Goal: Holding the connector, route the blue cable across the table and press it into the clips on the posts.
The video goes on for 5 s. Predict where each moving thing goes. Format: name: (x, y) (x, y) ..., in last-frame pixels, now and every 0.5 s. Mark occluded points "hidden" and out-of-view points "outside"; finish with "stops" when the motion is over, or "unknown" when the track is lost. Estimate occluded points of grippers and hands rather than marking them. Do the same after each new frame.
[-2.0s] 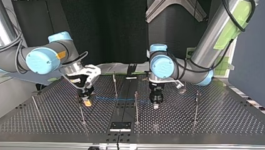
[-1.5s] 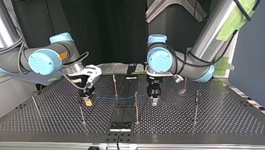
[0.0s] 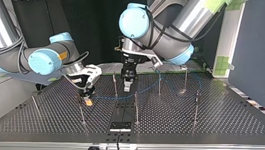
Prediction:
robot's left gripper: (127, 87) (126, 92) (122, 98) (121, 104) (122, 106) (124, 106) (126, 105) (127, 105) (129, 105) (128, 100) (117, 93)
robot's right gripper: (92, 99) (93, 99) (92, 99) (92, 99) (92, 99) (92, 99) (92, 99) (92, 99) (93, 99) (96, 91) (99, 81)

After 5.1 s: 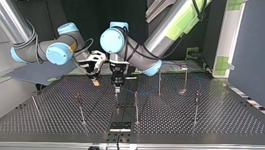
blue cable with connector: (153, 84) (152, 82) (151, 81) (151, 80) (150, 81) (150, 82) (149, 83) (148, 84) stops
robot's left gripper: (118, 92) (122, 83) (128, 74) (129, 67) (127, 69) (126, 77) (125, 80) (126, 85) (127, 88) (126, 83) (121, 76)
robot's right gripper: (99, 80) (97, 73) (97, 68) (98, 67) (97, 68) (93, 71) (89, 72) (86, 75) (84, 78) stops

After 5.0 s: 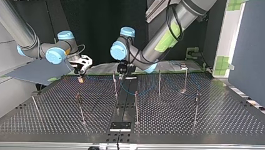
blue cable with connector: (147, 84) (146, 83) (145, 83) (145, 83) (145, 83) (145, 83) (145, 83) (145, 83) (145, 83) (144, 83) (141, 84)
robot's left gripper: (121, 76) (112, 69) (105, 66) (104, 73) (105, 75) (105, 77) (103, 79) (103, 79) (103, 79) (102, 80) (98, 84)
robot's right gripper: (84, 78) (83, 78) (81, 76) (81, 76) (81, 77) (81, 77) (83, 77) (82, 77) (82, 77) (78, 83) (70, 89)

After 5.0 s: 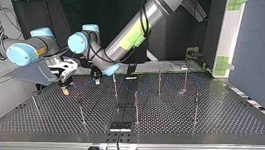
blue cable with connector: (141, 84) (138, 84) (137, 85) (136, 86) stops
robot's left gripper: (98, 84) (95, 87) (96, 91) (93, 98) (98, 107) (97, 104) (95, 99) (91, 93) (91, 96) (101, 95) (98, 90)
robot's right gripper: (70, 89) (63, 91) (61, 93) (60, 96) (57, 101) (57, 101) (58, 101) (58, 101) stops

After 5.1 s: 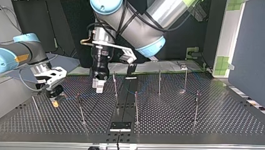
robot's left gripper: (98, 89) (102, 81) (109, 69) (115, 60) (120, 54) (125, 49) (131, 43) (136, 37) stops

